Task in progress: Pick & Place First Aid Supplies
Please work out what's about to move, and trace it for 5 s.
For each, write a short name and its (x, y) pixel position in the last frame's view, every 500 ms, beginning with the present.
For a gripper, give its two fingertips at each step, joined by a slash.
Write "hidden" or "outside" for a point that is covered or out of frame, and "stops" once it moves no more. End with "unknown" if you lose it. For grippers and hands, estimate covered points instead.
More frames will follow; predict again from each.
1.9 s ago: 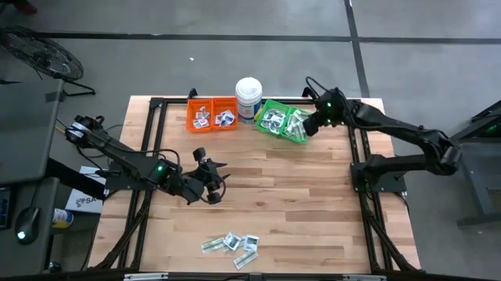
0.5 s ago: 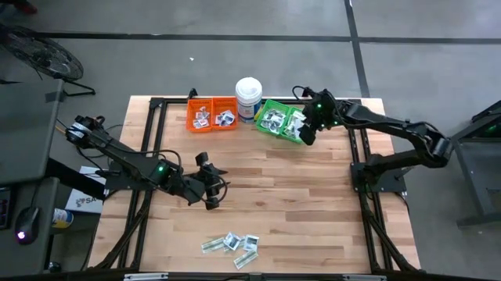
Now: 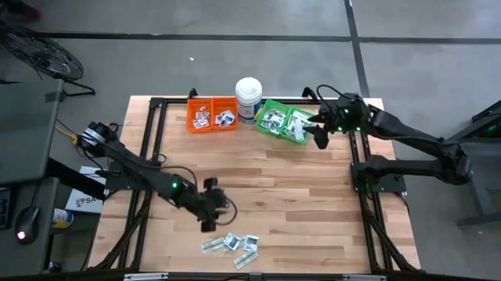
wrapped adhesive bandage: (213, 245) (213, 245) (213, 245) (213, 245) (213, 241) (210, 227) (224, 193) (241, 172) (242, 170) (244, 168) (263, 153)
robot's left gripper: (228, 202)/(228, 211) (211, 234)/(209, 243) (212, 239)/(212, 248) (211, 236)/(211, 244) (208, 236)/(208, 237) (204, 224)/(204, 224) (222, 192)/(222, 192) (240, 170)/(240, 170) (243, 166)/(243, 166) (243, 166)/(244, 167) (233, 162)/(234, 171)
robot's right gripper: (303, 128)/(307, 120) (305, 137)/(308, 129) (304, 139)/(308, 131) (304, 140)/(308, 132) (304, 141)/(308, 132) (301, 148)/(304, 140) (276, 160)/(277, 152) (253, 167)/(255, 159) (249, 166)/(251, 159) (250, 164)/(250, 164) (258, 150)/(258, 150)

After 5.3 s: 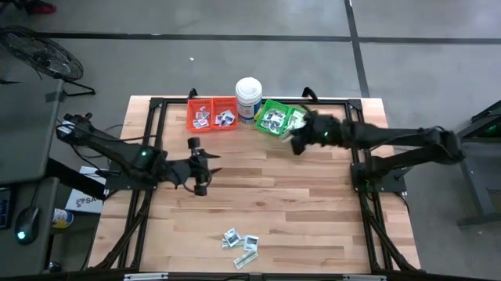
wrapped adhesive bandage: (288, 134) (292, 129) (297, 124) stops
robot's left gripper: (221, 157)/(222, 167) (218, 156)/(220, 166) (217, 153)/(220, 163) (215, 154)/(218, 163) (220, 183)/(221, 192) (234, 215)/(232, 224) (236, 225)/(230, 232) (239, 225)/(232, 230) (240, 228)/(233, 233) (237, 230)/(231, 234) (233, 232)/(233, 232)
robot's right gripper: (286, 133)/(286, 133) (302, 121)/(302, 121) (299, 124)/(299, 124) (299, 121)/(301, 118) (300, 119)/(304, 112) (305, 125)/(307, 117) (306, 151)/(305, 142) (304, 169)/(304, 159) (302, 175)/(303, 164) (301, 177)/(302, 167) (302, 179)/(303, 169)

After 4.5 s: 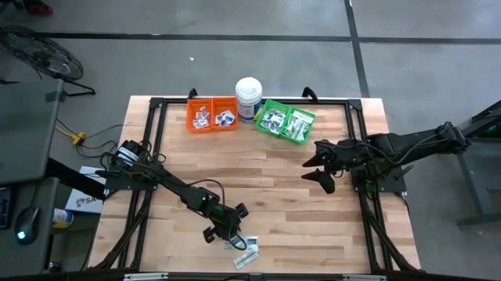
square alcohol wipe packet: (233, 237) (235, 235) (237, 234) (238, 234) (238, 235) (238, 236) (239, 236) (239, 234) (238, 230) (239, 229) hidden
robot's left gripper: (237, 230)/(231, 234) (233, 232)/(233, 232) (238, 224)/(238, 224) (240, 225)/(238, 227) (243, 221)/(238, 226) (235, 227)/(235, 227) (239, 229)/(239, 229) (245, 226)/(238, 230) (247, 219)/(237, 223) (246, 223)/(236, 226) (239, 224)/(235, 225)

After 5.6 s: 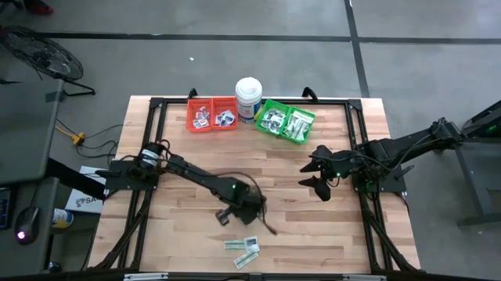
square alcohol wipe packet: hidden (277, 149) (279, 138) (280, 131) (281, 131) (281, 131) (280, 130) (278, 125) (276, 119) stops
robot's left gripper: (242, 213)/(242, 213) (267, 171)/(267, 171) (278, 131)/(278, 131) (280, 128)/(280, 128) (280, 129)/(280, 129) (280, 129)/(280, 129) (280, 127)/(280, 130) (265, 112)/(268, 122) (255, 124)/(258, 134) (258, 145)/(260, 153) (248, 149)/(251, 156)
robot's right gripper: (299, 183)/(300, 172) (294, 171)/(296, 159) (287, 153)/(291, 140) (282, 139)/(286, 127) (278, 136)/(280, 128) (279, 133)/(280, 131) (279, 132)/(279, 131) (283, 123)/(283, 123) (278, 117)/(278, 117) (276, 116)/(276, 116) (270, 111)/(270, 111)

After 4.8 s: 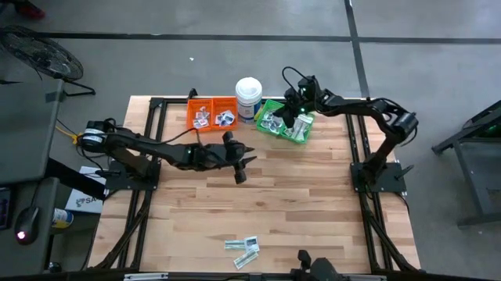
wrapped adhesive bandage: (236, 244) (236, 244) (236, 244) (236, 244) (236, 244) (236, 244) (236, 244) (236, 244) (235, 245) (234, 245) (232, 233)
robot's left gripper: (254, 150)/(256, 156) (246, 151)/(248, 158) (246, 155)/(248, 162) (242, 164)/(242, 171) (235, 194)/(234, 201) (221, 233)/(218, 240) (228, 242)/(221, 253) (234, 244)/(226, 253) (229, 242)/(222, 250) (224, 241)/(223, 243) (222, 233)/(222, 233)
robot's right gripper: (273, 114)/(273, 114) (269, 113)/(269, 113) (267, 115)/(269, 112) (276, 106)/(278, 100) (293, 124)/(295, 117) (294, 155)/(295, 147) (297, 174)/(298, 166) (299, 185)/(300, 177) (295, 191)/(296, 183) stops

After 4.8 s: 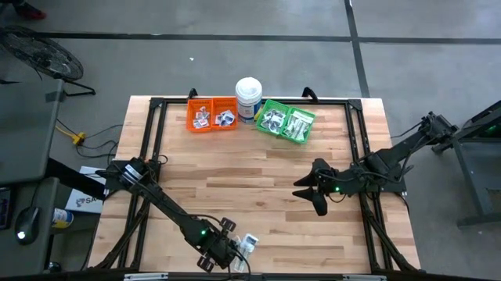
wrapped adhesive bandage: (233, 244) (231, 218) (253, 202) (264, 188) (266, 181) (266, 180) (266, 178) (277, 159) (291, 137) (301, 120) (299, 121)
robot's left gripper: (223, 240)/(223, 241) (226, 221)/(226, 221) (252, 207)/(252, 207) (258, 191)/(258, 191) (259, 185)/(259, 185) (259, 185)/(259, 185) (259, 184)/(259, 184) (261, 165)/(258, 176) (235, 126)/(236, 139) (232, 127)/(232, 140) (230, 130)/(229, 143)
robot's right gripper: (293, 194)/(294, 185) (291, 192)/(293, 183) (279, 194)/(279, 183) (277, 190)/(275, 178) (274, 189)/(270, 177) (267, 183)/(266, 176) (268, 181)/(268, 181) (273, 171)/(273, 170) (302, 135)/(302, 135) (303, 124)/(303, 124) (300, 123)/(300, 123)

